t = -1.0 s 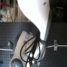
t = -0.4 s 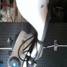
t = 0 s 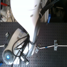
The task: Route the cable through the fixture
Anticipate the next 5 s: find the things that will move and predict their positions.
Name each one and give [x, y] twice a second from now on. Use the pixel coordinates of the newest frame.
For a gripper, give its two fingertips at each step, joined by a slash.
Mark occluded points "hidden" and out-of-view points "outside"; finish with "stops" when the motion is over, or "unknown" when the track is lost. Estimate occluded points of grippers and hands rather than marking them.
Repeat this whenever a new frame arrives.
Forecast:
robot gripper: [22, 44]/[23, 46] [20, 42]/[21, 44] [18, 41]/[19, 43] [17, 41]/[18, 43] [18, 42]/[18, 44] [18, 42]/[19, 44] [18, 43]/[19, 45] [19, 43]/[19, 45] [19, 43]/[19, 45] [19, 43]/[19, 45] [17, 43]/[17, 44]

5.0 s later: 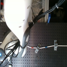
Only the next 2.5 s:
robot gripper: [17, 43]/[17, 44] [18, 43]/[18, 45] [17, 43]/[17, 45] [17, 42]/[17, 44] [17, 42]/[17, 44] [16, 41]/[16, 43]

